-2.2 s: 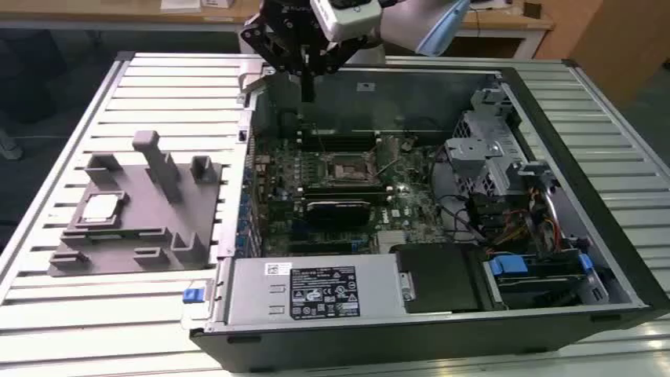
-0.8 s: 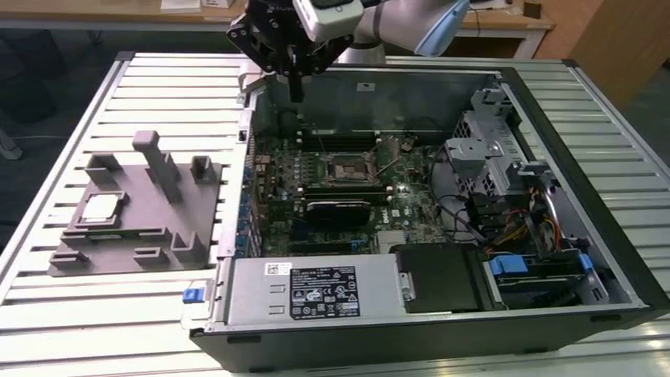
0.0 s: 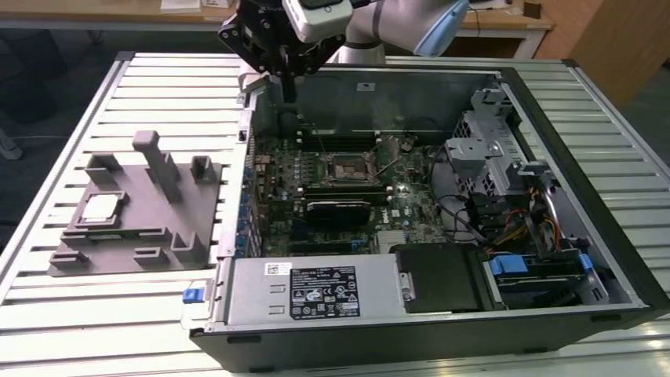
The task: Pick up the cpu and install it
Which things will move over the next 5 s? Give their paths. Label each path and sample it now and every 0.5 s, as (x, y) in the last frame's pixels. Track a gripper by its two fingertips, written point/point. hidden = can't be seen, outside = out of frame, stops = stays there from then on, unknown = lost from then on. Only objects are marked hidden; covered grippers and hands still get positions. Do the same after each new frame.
gripper: (291, 107)/(291, 107) (288, 108)/(288, 108) (281, 108)/(281, 108) (270, 108)/(270, 108) (257, 109)/(256, 109) (241, 109)/(241, 109) (229, 110)/(229, 110) (218, 110)/(217, 110) (207, 111)/(206, 111) (194, 112)/(194, 112) (178, 112)/(177, 112)

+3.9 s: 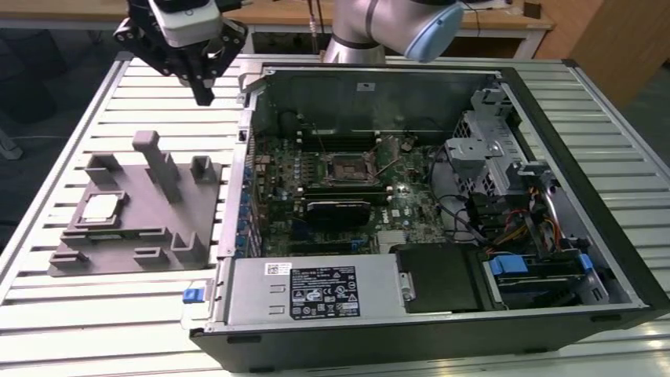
gripper: (209, 111)/(209, 111) (198, 111)/(197, 111) (181, 112)/(180, 112) (163, 113)/(163, 113) (148, 114)/(147, 114) (137, 114)/(137, 114) (125, 114)/(125, 114) (109, 115)/(108, 115) (91, 115)/(90, 115) (76, 116)/(76, 116) (65, 116)/(65, 116)

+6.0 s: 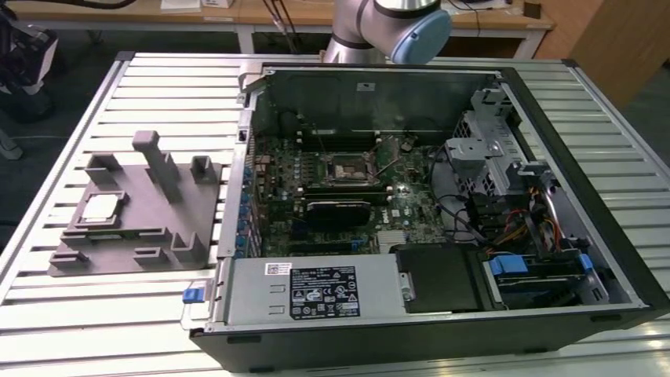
gripper: (49, 118)/(49, 118) (52, 124)/(51, 124) (56, 129)/(55, 129) (60, 134)/(59, 134) (62, 136)/(61, 136) (65, 140)/(64, 140) (66, 142)/(65, 142) (75, 144)/(56, 144) (84, 148)/(50, 149) (93, 151)/(46, 152) (96, 155)/(48, 157)

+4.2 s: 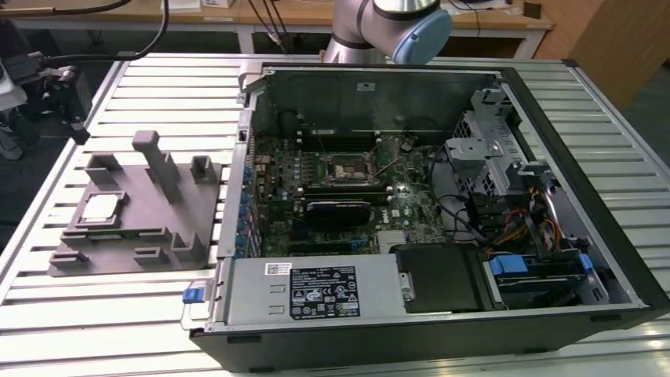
gripper: (88, 149)/(48, 150) (94, 152)/(46, 154) (97, 157)/(49, 158) (100, 160)/(52, 162) (101, 163)/(54, 165) (103, 167)/(57, 169) (104, 171)/(58, 172) (104, 174)/(59, 175) (105, 177)/(61, 179) (108, 181)/(64, 183) (111, 185)/(67, 186)

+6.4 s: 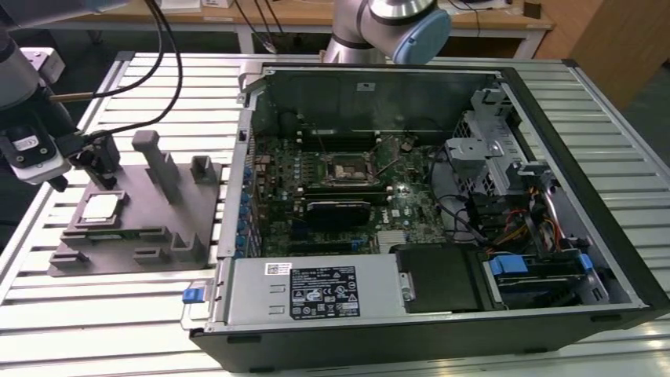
gripper: (115, 191)/(73, 193) (116, 194)/(74, 196) (117, 197)/(75, 199) (118, 200)/(77, 202) (118, 201)/(77, 203) (119, 203)/(78, 205) (120, 206)/(80, 208) (122, 208)/(82, 210) (124, 209)/(84, 211) stops

